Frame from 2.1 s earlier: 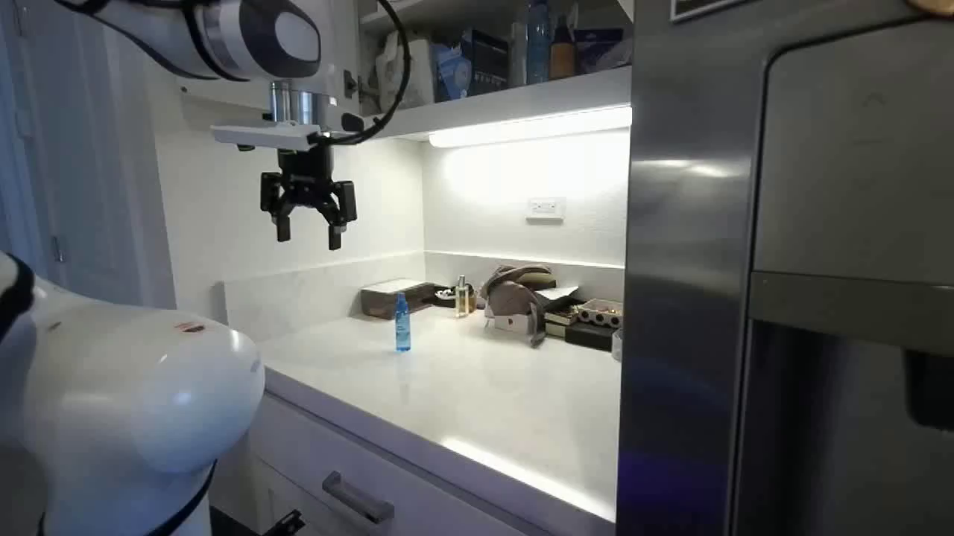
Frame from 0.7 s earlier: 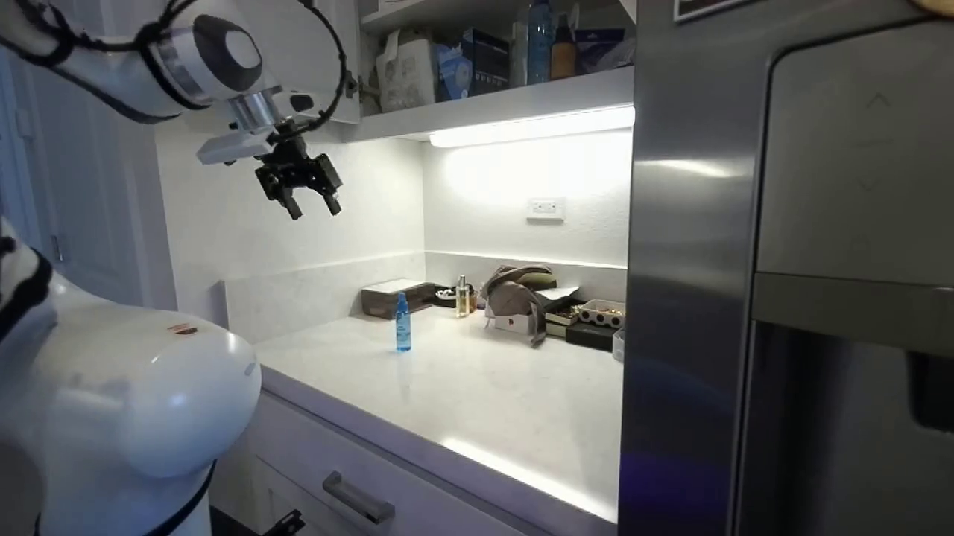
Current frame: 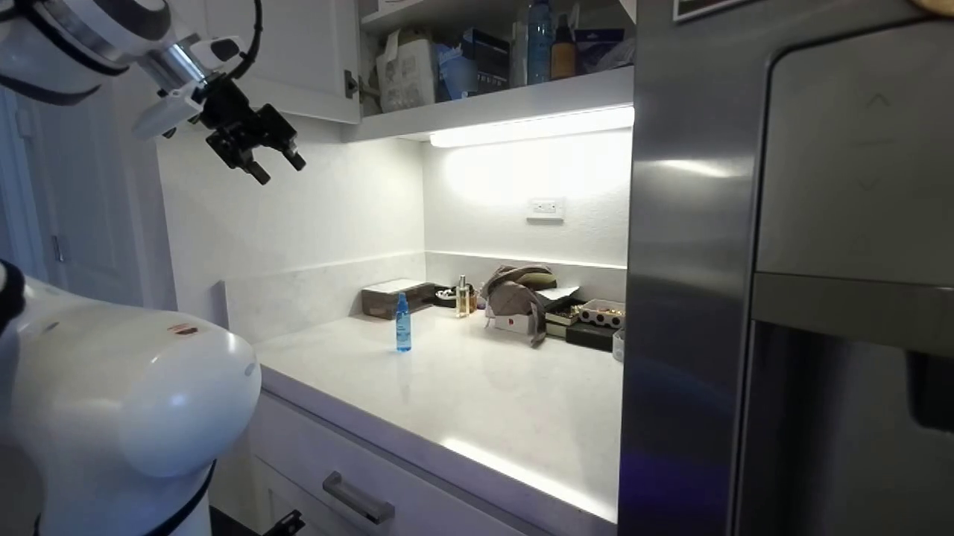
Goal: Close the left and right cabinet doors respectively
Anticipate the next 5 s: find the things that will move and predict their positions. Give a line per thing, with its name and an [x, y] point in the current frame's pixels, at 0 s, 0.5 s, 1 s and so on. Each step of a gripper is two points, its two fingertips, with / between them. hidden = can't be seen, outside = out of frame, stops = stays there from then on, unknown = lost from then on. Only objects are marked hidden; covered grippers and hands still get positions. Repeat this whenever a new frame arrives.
gripper: [301, 168]/[268, 181] [285, 135]/[251, 150] [287, 101]/[246, 117] [269, 81]/[221, 90] [240, 61]/[187, 65] [210, 46]/[152, 45] [206, 48]/[147, 46] [217, 65]/[161, 63] [214, 65]/[160, 64] [210, 56]/[163, 64] [215, 58]/[186, 66]

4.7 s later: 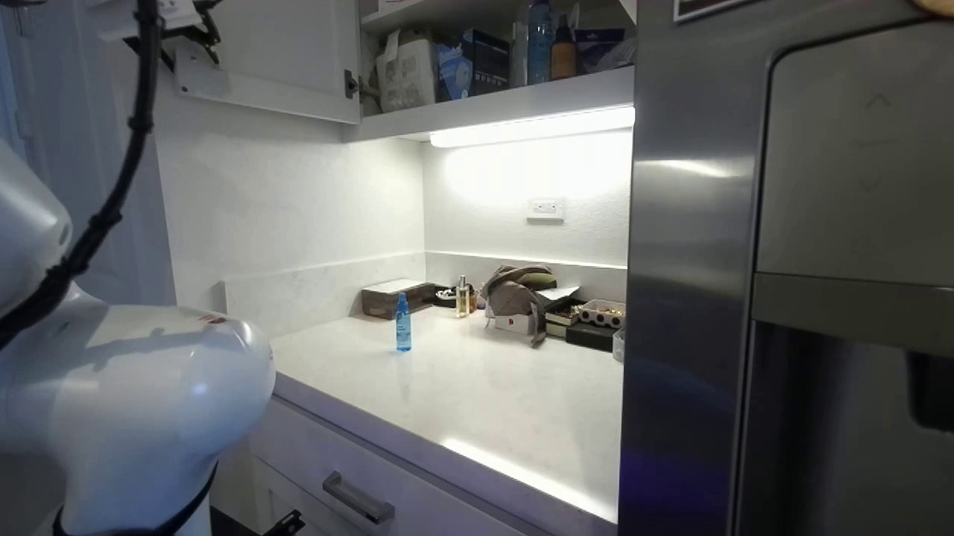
white cabinet door with metal handle: [267, 54] [273, 54] [282, 53] [301, 51] [331, 50] [367, 52] [386, 54] [396, 54] [401, 55] stops
gripper: [215, 59]/[176, 68] [219, 56]/[193, 64] [239, 34]/[206, 50] outside/[239, 13] outside outside outside/[425, 17] [418, 31]/[378, 55] [396, 24]/[355, 50] [352, 0]/[306, 27] outside

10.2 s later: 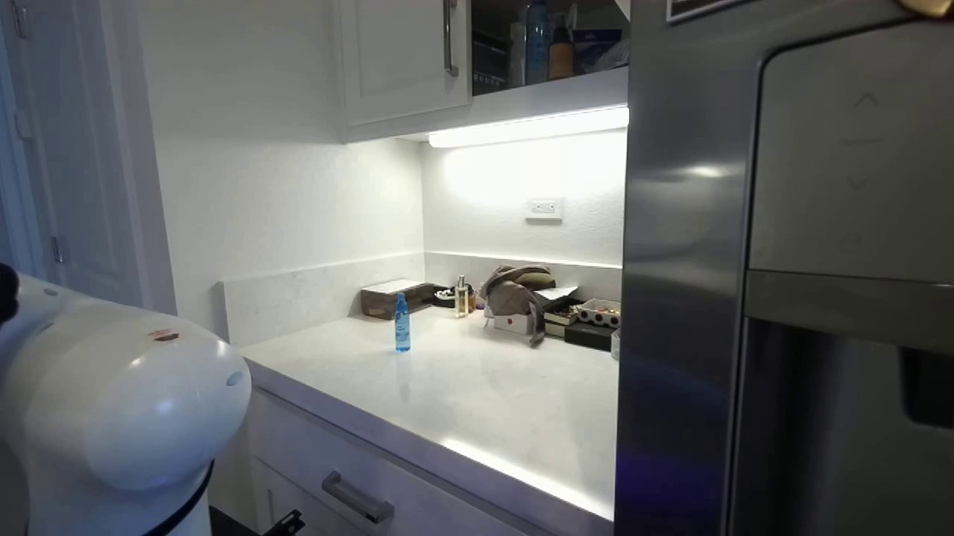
white cabinet door with metal handle: [629, 7] [623, 9] [619, 10] [616, 10] [606, 13] [573, 19] [531, 29] [531, 33] stops
gripper: outside outside outside outside outside outside outside/[355, 1] [441, 50]/[382, 48] [444, 10]/[406, 17] outside [458, 3]/[458, 3]

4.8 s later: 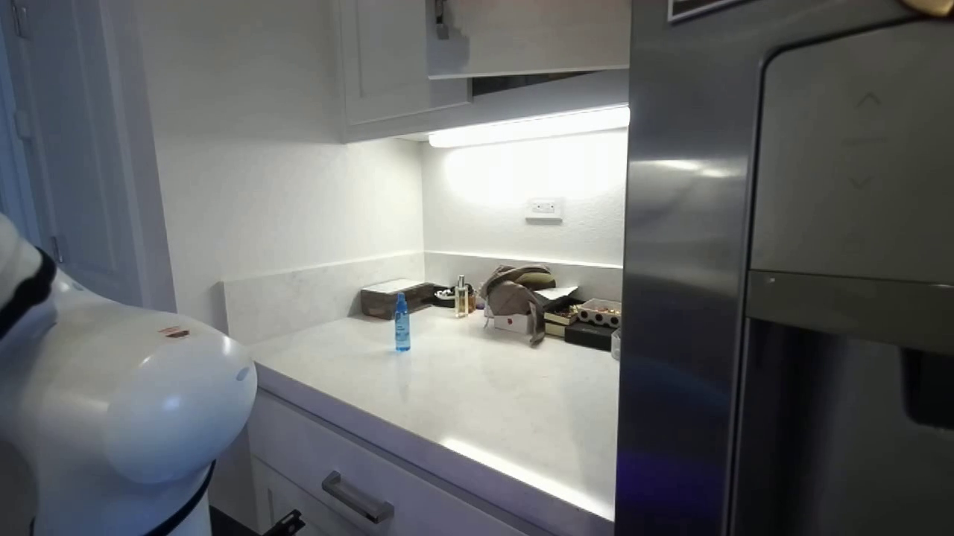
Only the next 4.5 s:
gripper: outside [471, 10]/[471, 10] [482, 20]/[481, 20] [489, 27]/[489, 27] [495, 36]/[494, 36] [498, 35]/[498, 35] [506, 28]/[506, 28] [508, 37]/[499, 42] [481, 52]/[447, 68] [456, 30]/[407, 50]

